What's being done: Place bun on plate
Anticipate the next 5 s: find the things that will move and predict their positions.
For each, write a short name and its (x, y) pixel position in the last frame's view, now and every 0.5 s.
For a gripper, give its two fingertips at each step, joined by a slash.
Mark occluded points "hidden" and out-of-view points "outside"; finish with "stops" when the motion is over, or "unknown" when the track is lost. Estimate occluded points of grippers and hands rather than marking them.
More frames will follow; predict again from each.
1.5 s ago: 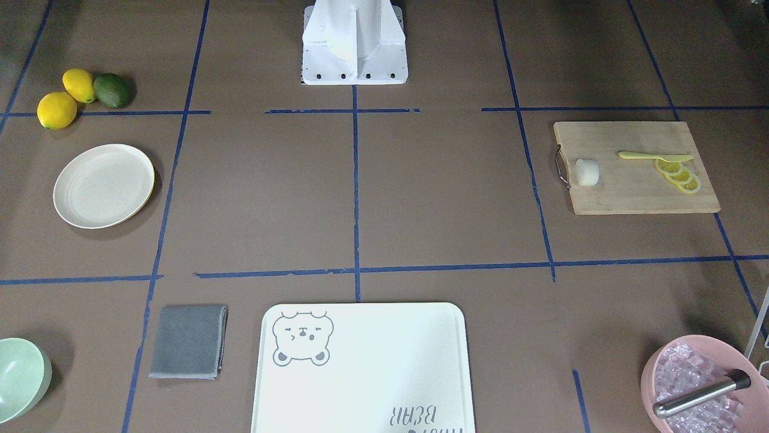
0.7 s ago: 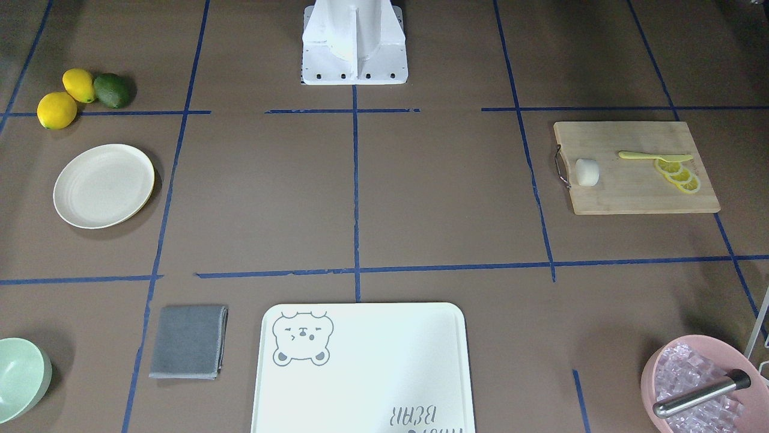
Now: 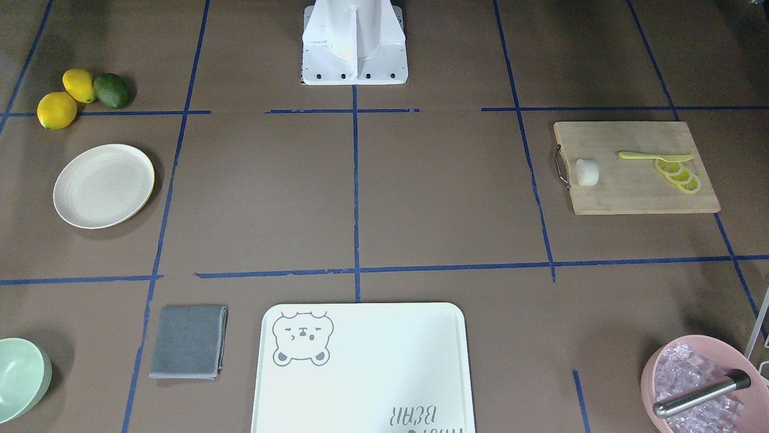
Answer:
round white plate: (103, 185) (103, 185) (103, 185) (103, 185) (104, 186) (105, 187) (131, 185) (191, 178) (256, 171) (332, 166) (339, 169)
robot's left gripper: outside outside outside outside outside outside outside outside outside outside/(748, 186) (761, 195)/(719, 191)
robot's right gripper: outside outside (47, 188)/(5, 188) (73, 186)/(33, 187) (75, 187)/(40, 187) (68, 189)/(54, 189) (68, 183)/(66, 183) (108, 169)/(106, 169) (213, 168)/(212, 169) (289, 160)/(287, 161) (307, 164)/(305, 164)

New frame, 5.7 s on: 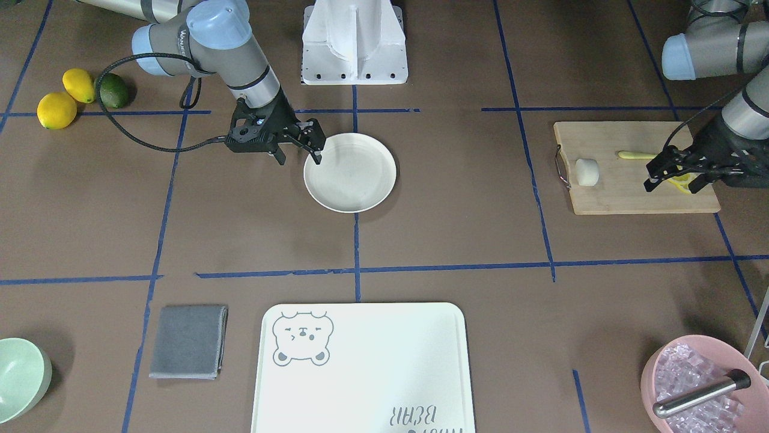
small white bun: (586, 172) (586, 172) (586, 172) (586, 172) (588, 172) (588, 171) (556, 167) (480, 159) (411, 154) (373, 167) (353, 174)
robot's left gripper: (691, 191)/(649, 189) (638, 178)/(599, 177) (607, 171)/(571, 172) (600, 170)/(568, 171) (598, 170)/(573, 171) (590, 171)/(580, 171) (579, 163)/(570, 163) (509, 152)/(499, 153) (409, 146)/(399, 148) (364, 163)/(353, 164) (359, 169)/(346, 171)
robot's right gripper: (318, 163)/(288, 164) (284, 166)/(242, 165) (243, 165)/(194, 166) (218, 166)/(168, 168) (211, 168)/(160, 170) (206, 169)/(154, 171) (185, 173)/(132, 174) (123, 176)/(67, 179) (11, 167)/outside outside outside

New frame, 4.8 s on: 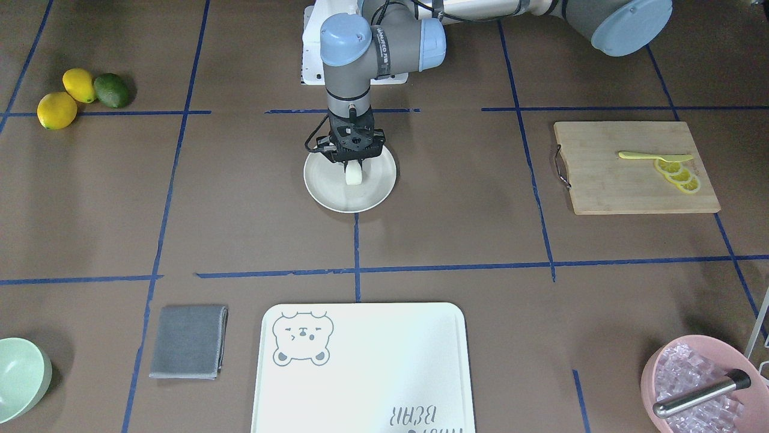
robot's left gripper: (358, 168)/(347, 170) (364, 169)/(343, 171) (386, 163)/(344, 167) (489, 175)/(442, 178) (646, 189)/(591, 188) outside/(729, 171) outside outside outside stops

